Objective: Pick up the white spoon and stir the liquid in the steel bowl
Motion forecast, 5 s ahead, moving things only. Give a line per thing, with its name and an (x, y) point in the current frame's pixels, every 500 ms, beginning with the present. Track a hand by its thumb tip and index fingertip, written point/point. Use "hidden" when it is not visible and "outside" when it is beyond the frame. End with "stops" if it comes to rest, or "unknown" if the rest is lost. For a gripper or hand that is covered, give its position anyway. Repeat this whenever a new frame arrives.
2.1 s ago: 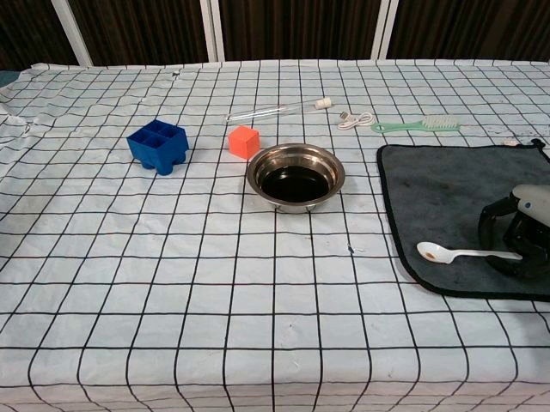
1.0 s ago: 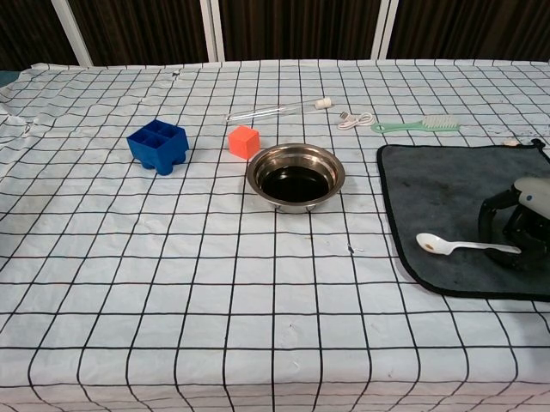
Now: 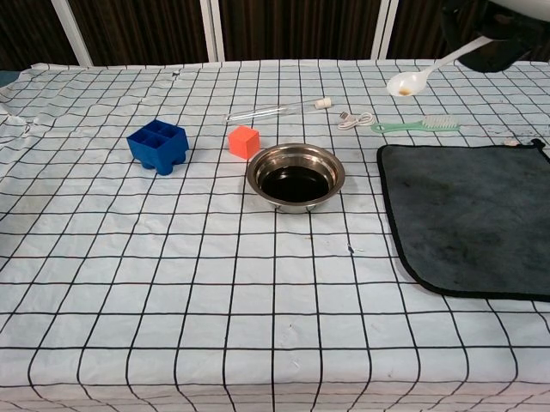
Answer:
white plastic spoon: (435, 67) (355, 84) (320, 114) (316, 140) (311, 162) (304, 168) (300, 159) (313, 147) (325, 148) (330, 156) (312, 175)
five-fingered robot hand: (463, 60)/(455, 45) (379, 70)/(369, 57) (342, 93)/(330, 82) (334, 121)/(321, 113) (327, 144)/(314, 138) (320, 150)/(307, 143) (317, 140)/(304, 133) (331, 129)/(318, 122) (344, 130)/(331, 122) (350, 139)/(337, 131) (330, 158)/(316, 151)

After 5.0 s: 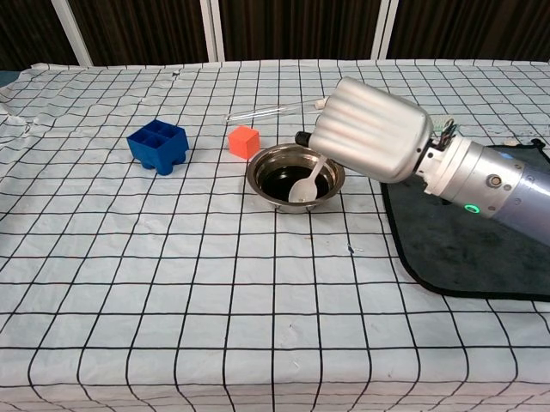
white plastic spoon: (314, 175) (289, 178) (298, 161) (303, 163) (309, 175) (304, 183) (291, 185) (284, 179) (292, 173) (300, 175) (304, 184)
steel bowl with dark liquid: (296, 177) (291, 184) (291, 184) (291, 184) (291, 184) (291, 184) (288, 186) (284, 190) stops
five-fingered robot hand: (332, 158)/(318, 151) (307, 165)/(292, 157) (316, 147)/(303, 138) (320, 150)/(307, 141) (328, 161)/(315, 153) (322, 170)/(309, 161) (309, 172)/(296, 162) (302, 167)/(289, 157) (310, 160)/(298, 150) (318, 162)/(307, 153) (323, 171)/(312, 161)

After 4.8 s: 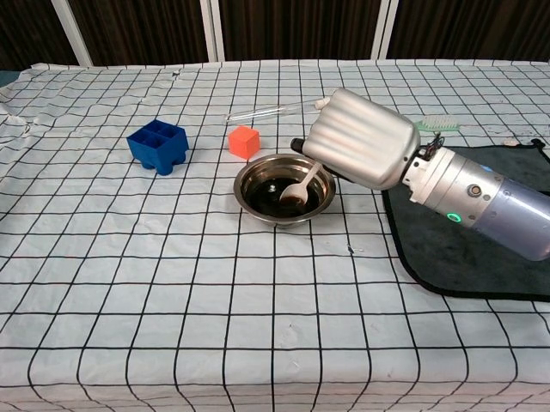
white plastic spoon: (305, 181) (302, 191) (279, 191) (280, 181) (295, 173) (307, 179) (305, 191) (303, 187) (301, 185) (293, 189) (290, 190)
five-fingered robot hand: (324, 167)/(313, 158) (321, 177)/(309, 168) (297, 179)/(285, 170) (298, 168)/(286, 157) (314, 160)/(303, 150) (327, 165)/(317, 155) (324, 178)/(313, 168) (324, 173)/(312, 163) (327, 173)/(293, 147) (345, 142)/(304, 101) (457, 92)/(426, 33)

